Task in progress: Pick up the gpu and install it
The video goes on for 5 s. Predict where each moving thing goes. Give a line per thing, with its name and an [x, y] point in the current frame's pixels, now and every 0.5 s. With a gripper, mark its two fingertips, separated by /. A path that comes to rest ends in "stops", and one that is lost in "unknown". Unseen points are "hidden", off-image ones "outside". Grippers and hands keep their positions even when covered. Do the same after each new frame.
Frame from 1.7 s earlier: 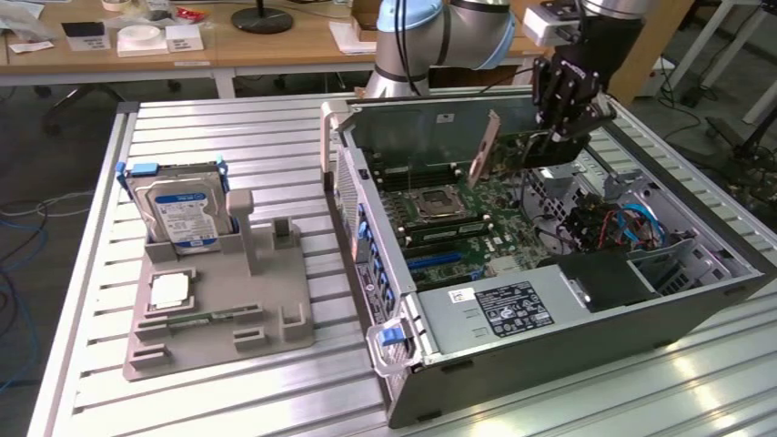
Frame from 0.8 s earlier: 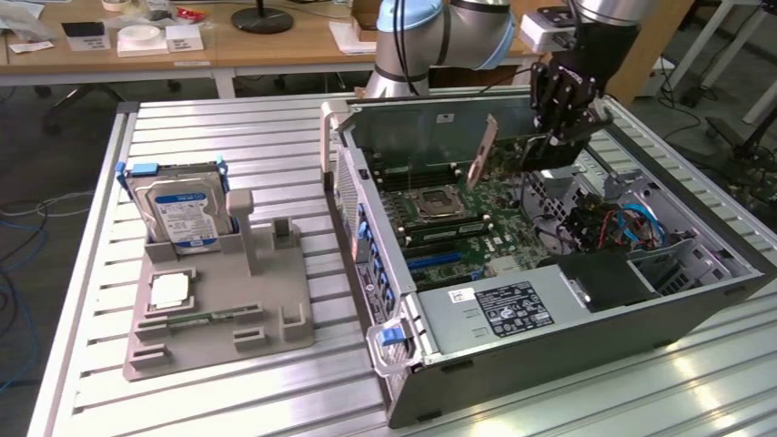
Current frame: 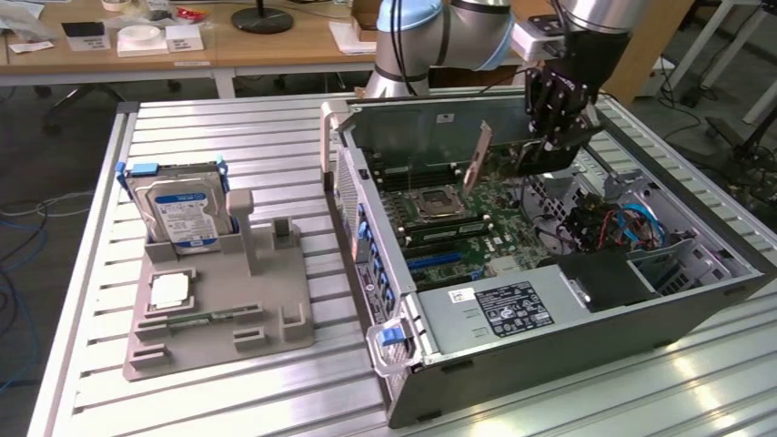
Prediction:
graphics card with metal bracket: [524, 158] [521, 161] [518, 164] [515, 166] [513, 168] [513, 168] [512, 168] [512, 168] [510, 168] [505, 169] [499, 170]
gripper: [533, 150]/[539, 158] [529, 153]/[535, 161] [527, 156]/[533, 164] [526, 159]/[532, 167] [523, 160]/[530, 168] [523, 160]/[530, 168] [523, 160]/[530, 168] [523, 160]/[530, 168] [523, 160]/[529, 168] [517, 161]/[523, 169] [514, 161]/[520, 169]

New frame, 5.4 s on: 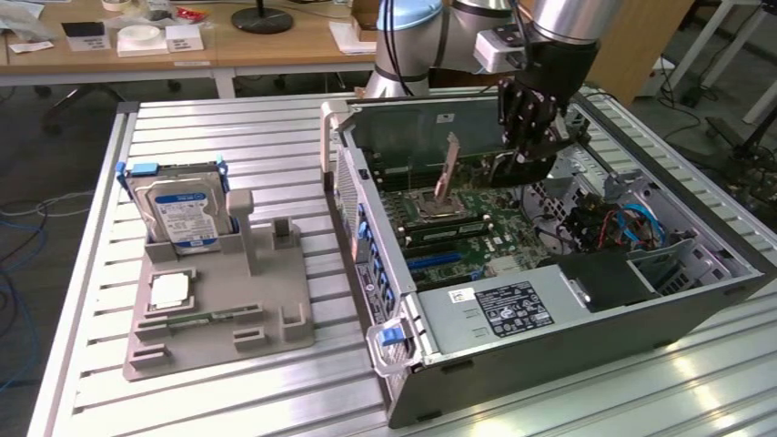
gripper: [508, 162]/[514, 170] [503, 162]/[509, 171] [503, 163]/[509, 171] [504, 164]/[510, 173] [505, 164]/[511, 173] [504, 166]/[510, 174] [501, 170]/[507, 178] stops

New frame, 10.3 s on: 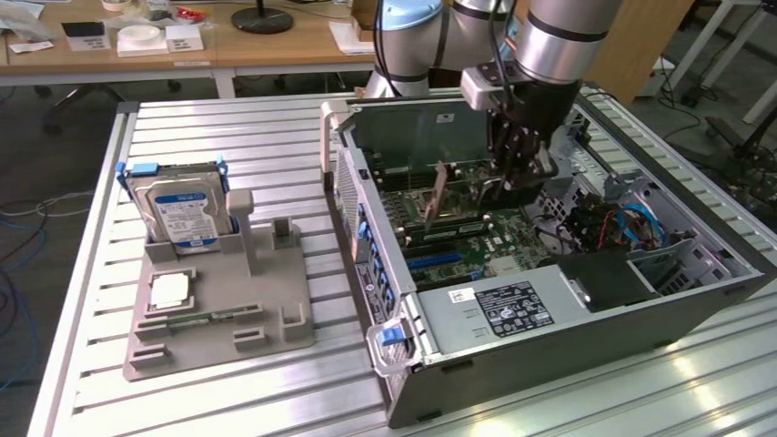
graphics card with metal bracket: [483, 195] [484, 199] [482, 201] [478, 203] [477, 206] [474, 209] [472, 211] stops
gripper: [496, 187]/[501, 196] [497, 190]/[502, 199] [495, 192]/[501, 201] [492, 194]/[497, 203] [490, 198]/[496, 207] [488, 201]/[494, 210] [485, 203]/[490, 212] stops

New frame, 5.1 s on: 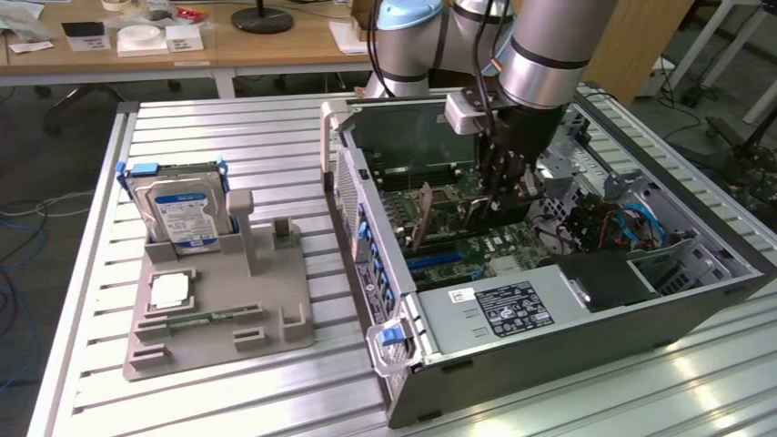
graphics card with metal bracket: [470, 215] [468, 216] [465, 218] [462, 221] [460, 223] [460, 223] [458, 225] [455, 227] [452, 228] stops
gripper: [484, 206]/[489, 216] [483, 208]/[488, 217] [479, 209]/[484, 218] [476, 212]/[481, 222] [474, 215]/[479, 224] [473, 216]/[478, 226] [471, 217]/[476, 226] [467, 218]/[472, 227] [465, 220]/[470, 230] stops

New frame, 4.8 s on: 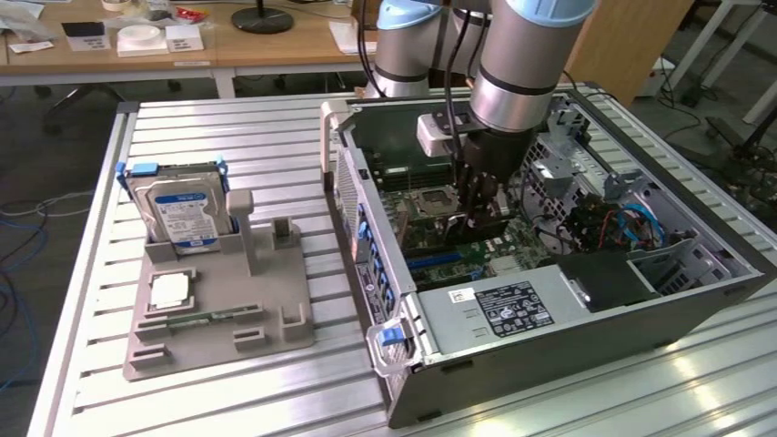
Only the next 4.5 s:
graphics card with metal bracket: [448, 231] [448, 232] [446, 233] [444, 235] [441, 237] [440, 237] stops
gripper: [462, 222]/[467, 232] [461, 223]/[466, 233] [460, 224]/[464, 233] [457, 226]/[462, 235] [455, 227]/[460, 237] [453, 228]/[458, 238] stops

